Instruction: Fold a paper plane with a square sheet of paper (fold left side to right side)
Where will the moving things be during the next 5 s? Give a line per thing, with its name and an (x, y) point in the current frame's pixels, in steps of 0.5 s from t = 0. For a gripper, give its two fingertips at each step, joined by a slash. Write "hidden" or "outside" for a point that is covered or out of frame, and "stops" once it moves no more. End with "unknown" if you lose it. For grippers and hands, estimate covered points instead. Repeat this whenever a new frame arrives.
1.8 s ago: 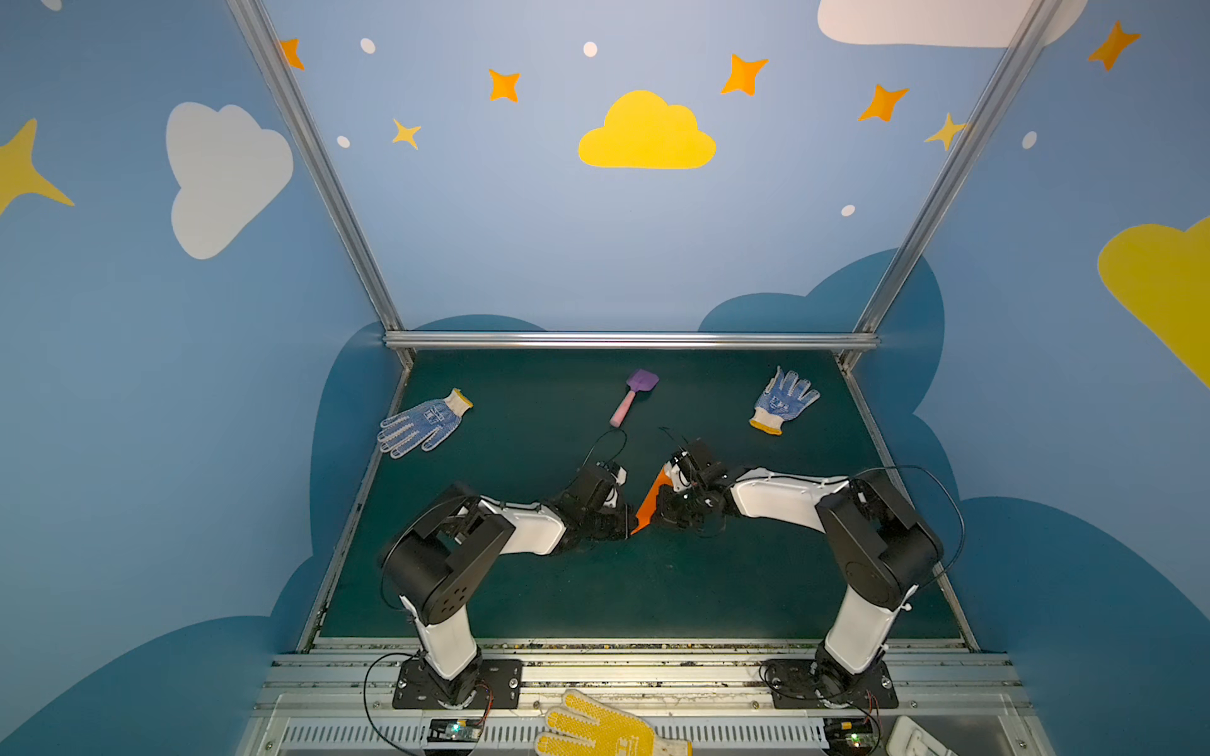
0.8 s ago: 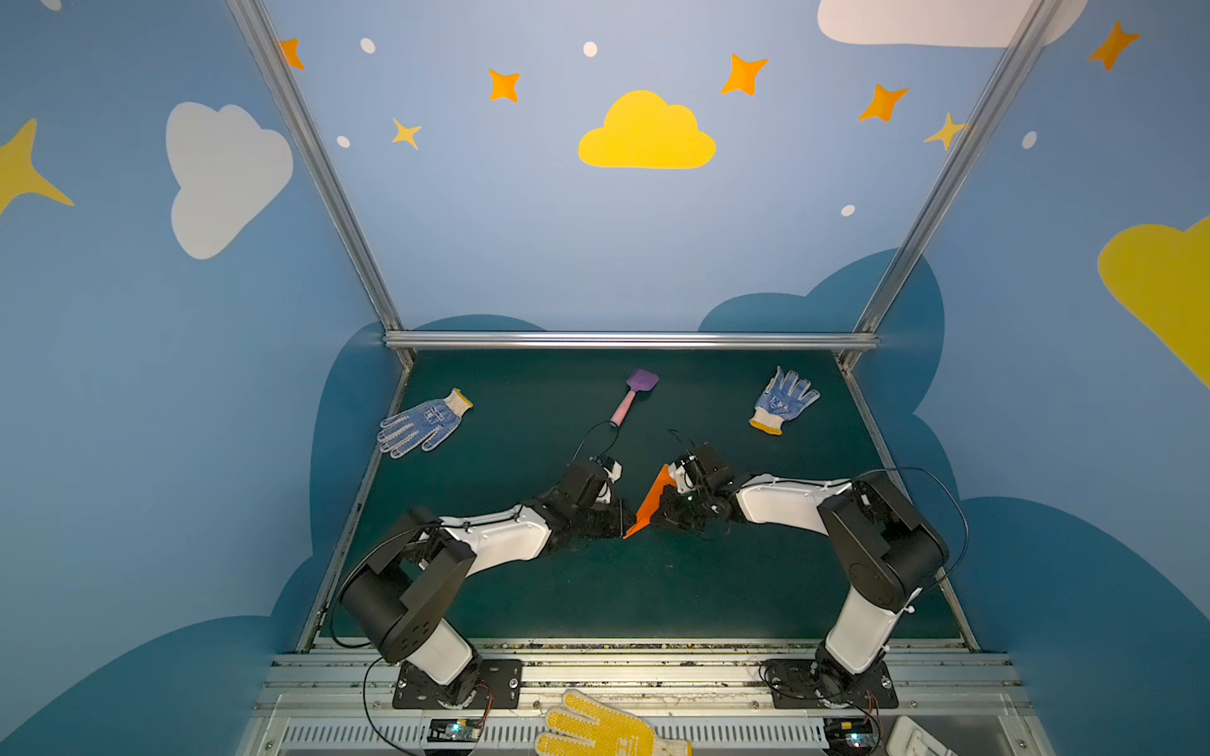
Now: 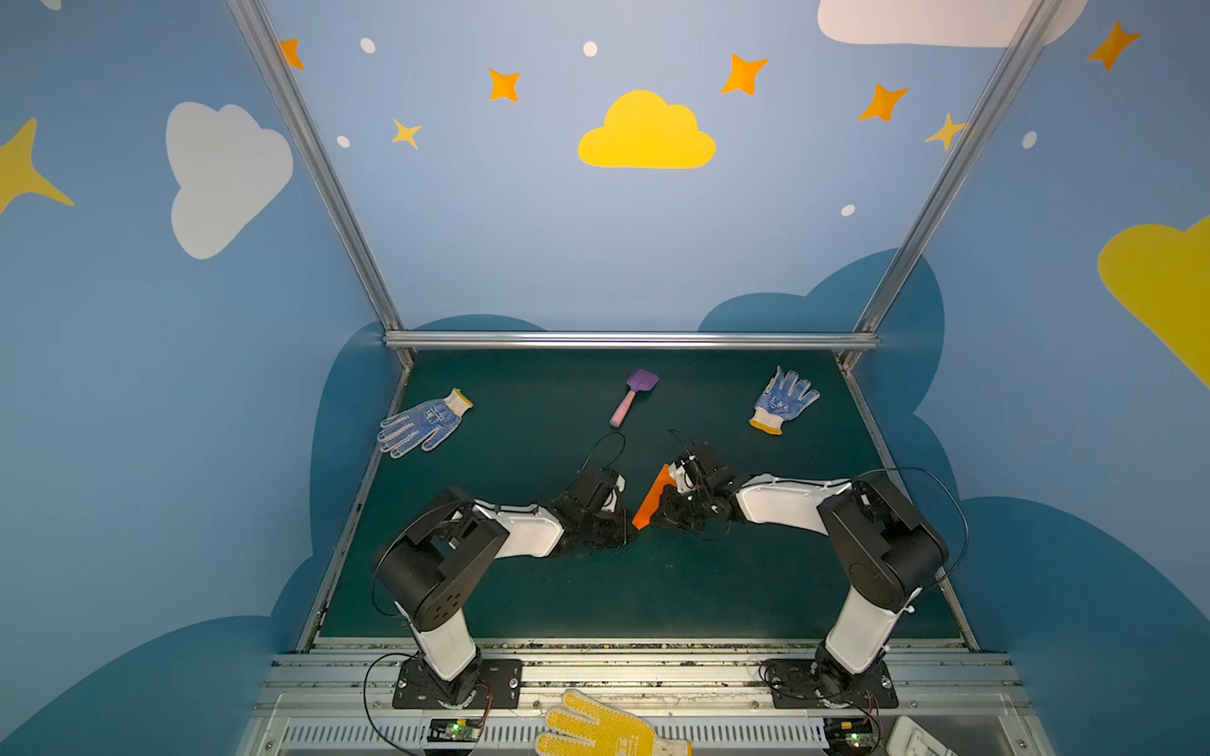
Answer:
left gripper: (635, 535)/(635, 531) (624, 541)/(624, 537) (637, 524)/(637, 521) (641, 526)/(641, 522) (630, 531)/(630, 527) (620, 534)/(620, 531) (628, 531)/(628, 528) (636, 528)/(636, 525) (642, 514)/(643, 508) (646, 492)/(651, 482) (645, 474)/(655, 466)
right gripper: (656, 514)/(656, 510) (656, 514)/(656, 510) (656, 514)/(656, 510) (656, 514)/(656, 510) (655, 514)/(655, 510) (655, 514)/(655, 510) (657, 513)/(657, 509) (659, 512)/(659, 509) (679, 513)/(679, 510) (712, 516)/(712, 512) (699, 516)/(699, 512)

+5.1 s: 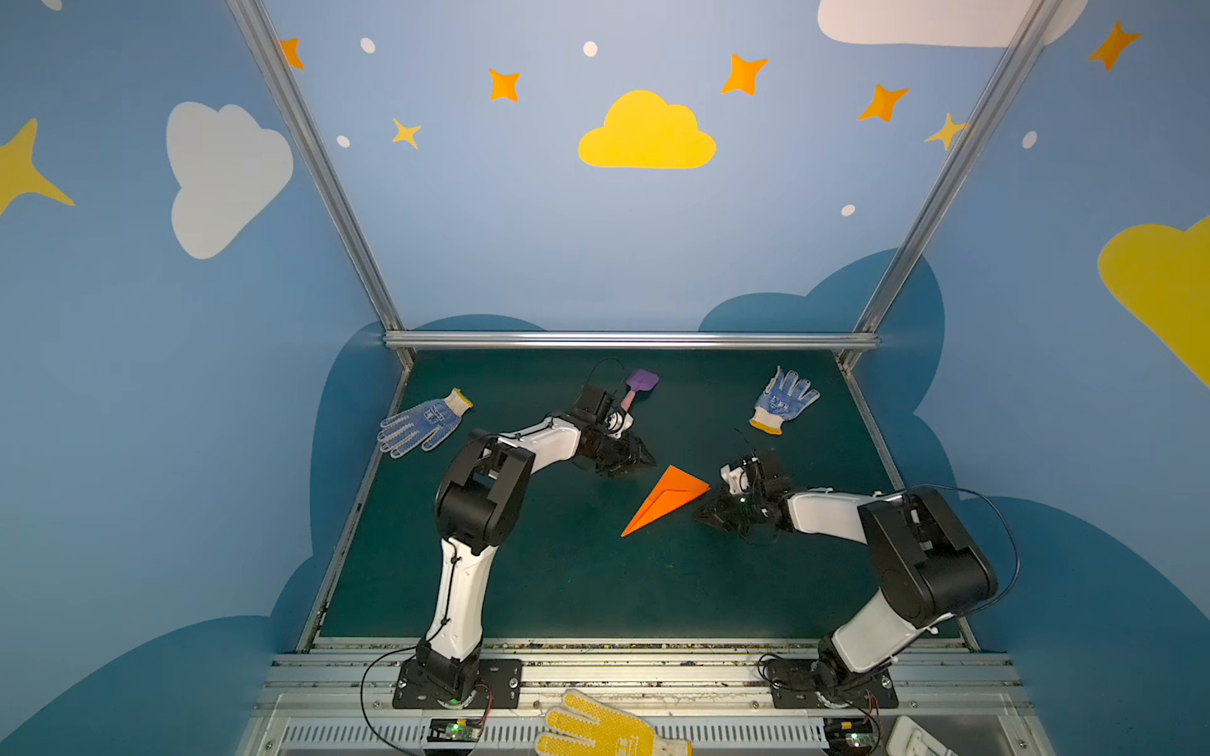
orange paper plane: (665, 497) (665, 497) (671, 510) (655, 483) (624, 485) (605, 497) stops
left gripper: (645, 471)/(656, 463) (654, 484)/(671, 472) (662, 501)/(675, 495) (648, 470)/(655, 465) (622, 466)/(626, 465) (605, 477)/(610, 477) (601, 484)/(607, 484) (597, 490)/(605, 490) (605, 484)/(611, 484) (601, 491)/(607, 491) (596, 501)/(604, 501)

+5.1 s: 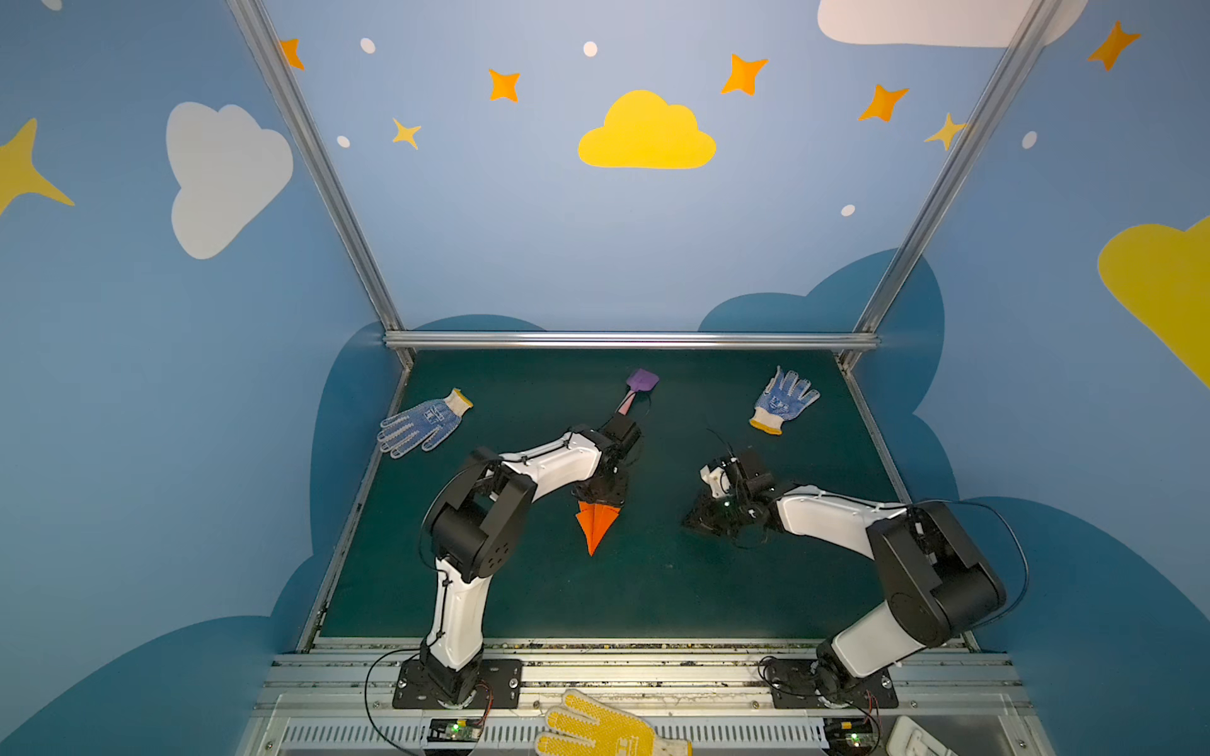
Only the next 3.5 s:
left gripper: (596, 503)/(603, 503) (600, 484)/(607, 484) (589, 442)/(594, 438) (488, 467)/(488, 461) (500, 480)/(500, 474) (510, 480)/(510, 474) stops
right gripper: (683, 524)/(683, 520) (685, 518)/(685, 514) (706, 480)/(706, 476) (763, 469)/(763, 463) (771, 482)/(771, 476) stops

